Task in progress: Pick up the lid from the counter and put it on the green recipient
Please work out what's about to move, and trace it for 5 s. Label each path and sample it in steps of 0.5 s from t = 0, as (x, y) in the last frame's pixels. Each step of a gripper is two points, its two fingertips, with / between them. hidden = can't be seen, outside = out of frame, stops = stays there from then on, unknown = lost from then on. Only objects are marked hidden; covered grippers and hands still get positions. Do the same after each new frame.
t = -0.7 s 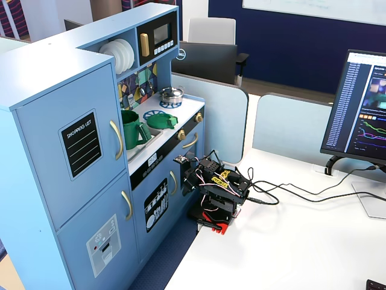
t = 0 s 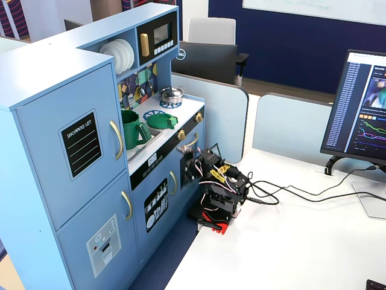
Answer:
green lid: (162, 121) (162, 121) (162, 121) (162, 121) (157, 111) (153, 101) (138, 99) (128, 108) (128, 111) (128, 115) (128, 115)
black robot gripper: (183, 185)/(182, 181) (178, 166)/(176, 162) (172, 146)/(169, 142) (167, 127)/(163, 123) (165, 118)/(162, 113) (163, 109)/(160, 104) (148, 104)/(146, 101) (136, 112)/(134, 109) (136, 116)/(134, 113) (136, 120)/(134, 117) (145, 125)/(142, 123)

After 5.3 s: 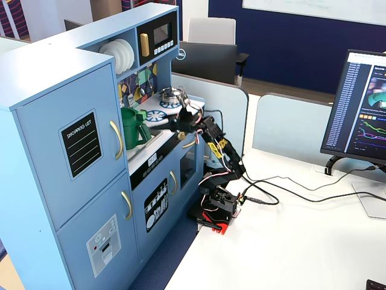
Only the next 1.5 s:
black robot gripper: (151, 129)/(150, 127) (174, 179)/(173, 176) (184, 196)/(182, 193) (183, 196)/(182, 193)

